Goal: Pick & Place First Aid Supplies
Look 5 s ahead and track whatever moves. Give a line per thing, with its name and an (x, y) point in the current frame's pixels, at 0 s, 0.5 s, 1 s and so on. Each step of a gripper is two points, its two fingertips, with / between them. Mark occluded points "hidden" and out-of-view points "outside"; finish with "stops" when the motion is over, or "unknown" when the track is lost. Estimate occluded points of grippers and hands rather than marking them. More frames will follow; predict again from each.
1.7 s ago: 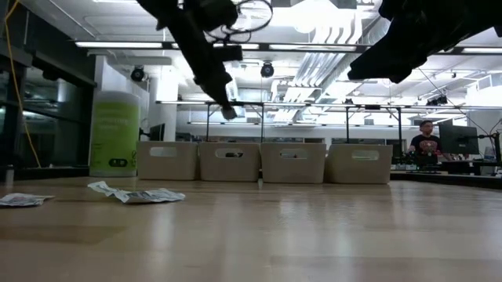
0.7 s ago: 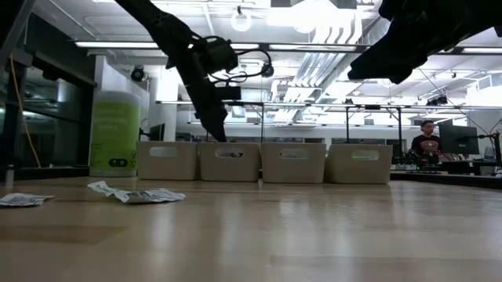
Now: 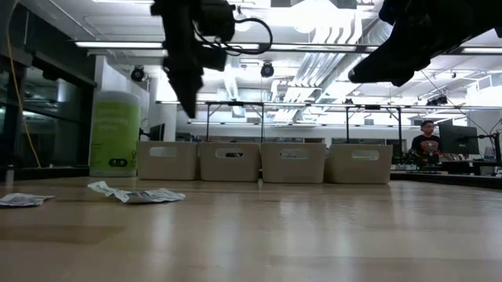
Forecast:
small white sachet: (24, 200) (24, 200) (24, 200) (24, 200) (23, 199) (22, 196) (50, 183) (118, 155) (186, 126) (224, 132) (228, 145)
robot's left gripper: (193, 116)/(191, 116) (126, 117)/(121, 117) (80, 143)/(74, 144) (36, 163)/(27, 165) (28, 196)/(19, 205) (5, 222)/(2, 225) (48, 171)/(48, 171) (155, 107)/(155, 107) (193, 103)/(193, 103) (221, 121)/(221, 121) (225, 139)/(225, 139)
robot's right gripper: (353, 70)/(350, 79) (356, 75)/(353, 85) (358, 75)/(354, 85) (355, 68)/(352, 79) (364, 46)/(357, 61) (370, 26)/(361, 44) (369, 29)/(361, 46) (370, 33)/(362, 49) (365, 40)/(360, 54) (355, 47)/(354, 55) (342, 55)/(344, 59)

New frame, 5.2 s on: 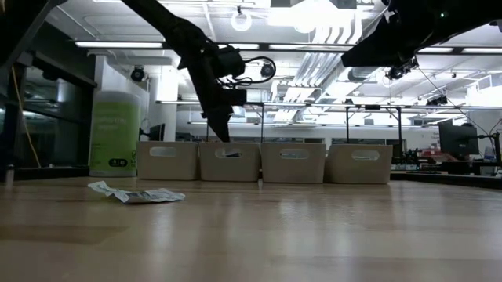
long wrapped bandage: (136, 193) (136, 193) (136, 193) (136, 193) (136, 193) (137, 193) (138, 193) (140, 193) (144, 194) stops
robot's left gripper: (226, 142)/(226, 142) (227, 143)/(227, 143) (222, 139)/(223, 139) (203, 114)/(202, 113) (165, 110)/(163, 108) (119, 131)/(122, 129) (90, 167)/(100, 161) (85, 191)/(97, 184) (71, 198)/(89, 186) (72, 188)/(94, 173) (92, 194)/(118, 175)
robot's right gripper: (340, 59)/(342, 63) (340, 59)/(341, 64) (340, 59)/(341, 65) (344, 66)/(344, 72) (349, 71)/(348, 78) (351, 71)/(348, 79) (352, 74)/(350, 81) (357, 78)/(354, 86) (358, 81)/(355, 89) stops

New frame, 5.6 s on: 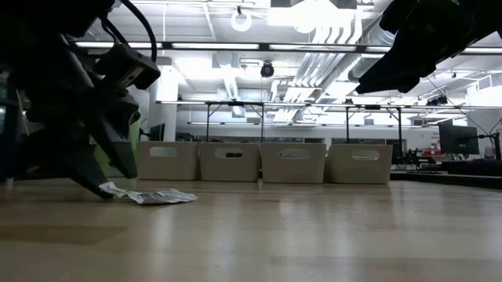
long wrapped bandage: (147, 194) (144, 196) (184, 180) (241, 126) (270, 74) (272, 73) (272, 75) (272, 76) (273, 78) (275, 81) (305, 97)
robot's left gripper: (101, 197)/(123, 179) (110, 194)/(111, 193) (152, 169)/(152, 169) (215, 122)/(215, 122) (246, 75)/(246, 75) (246, 77)/(246, 77) (245, 79)/(245, 79) (245, 79)/(245, 79) (245, 78)/(245, 78) (245, 79)/(245, 79) (232, 94)/(238, 95)
robot's right gripper: (358, 82)/(356, 90) (358, 82)/(356, 90) (357, 83)/(355, 90) (349, 73)/(349, 80) (328, 72)/(330, 79) (297, 67)/(299, 75) (296, 66)/(296, 74) (290, 66)/(291, 74) (288, 72)/(288, 72) (289, 74)/(289, 74) (312, 86)/(312, 86)

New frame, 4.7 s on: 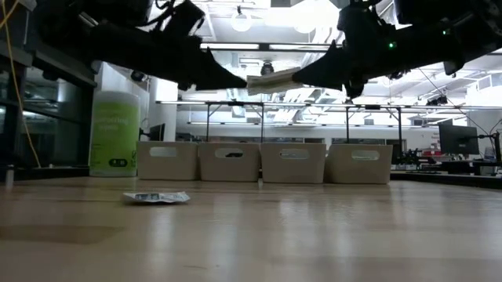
long wrapped bandage: (275, 81) (325, 107) (344, 135) (347, 143) hidden hidden hidden hidden hidden hidden hidden
printed foil packet: (157, 197) (157, 197) (157, 197) (157, 197) (157, 197) (157, 197) (157, 197) (157, 197) (157, 197) (158, 196) (185, 180)
robot's left gripper: (241, 84)/(244, 83) (232, 94)/(238, 95) (233, 96)/(238, 97) (231, 100)/(237, 101) (213, 99)/(215, 97) (162, 132)/(155, 123) (138, 127)/(112, 125) (166, 109)/(158, 89) (161, 165)/(154, 160) (139, 210)/(134, 214) (134, 223)/(133, 223)
robot's right gripper: (291, 77)/(291, 77) (333, 100)/(333, 100) (353, 129)/(353, 129) (353, 136)/(355, 130) (344, 114)/(349, 110) (342, 88)/(342, 92) (349, 90)/(346, 94) (348, 88)/(346, 94) (350, 87)/(346, 93) (352, 84)/(347, 93) (360, 76)/(352, 88)

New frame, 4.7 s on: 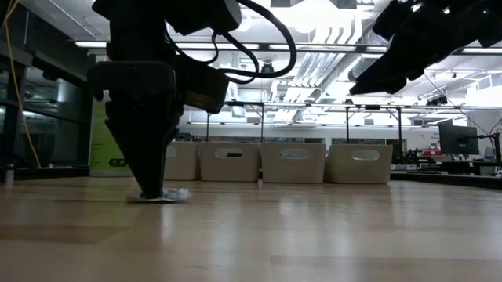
printed foil packet: (159, 196) (202, 169) (246, 143) (289, 117) hidden hidden hidden hidden hidden hidden hidden
robot's left gripper: (126, 225)/(122, 230) (173, 195)/(173, 195) (255, 124)/(255, 124) (279, 115)/(279, 115) (283, 119)/(283, 119) (284, 118)/(287, 116) (278, 106)/(285, 101) (223, 90)/(225, 84) (153, 69)/(152, 63) (132, 90)/(131, 86) (130, 77)/(128, 74)
robot's right gripper: (355, 82)/(349, 91) (364, 75)/(355, 87) (370, 89)/(364, 96) (371, 88)/(365, 95) (369, 88)/(364, 95) (367, 84)/(362, 92) (368, 84)/(363, 93) (380, 95)/(374, 103) (375, 74)/(369, 85) (391, 89)/(384, 98) (399, 72)/(388, 85)

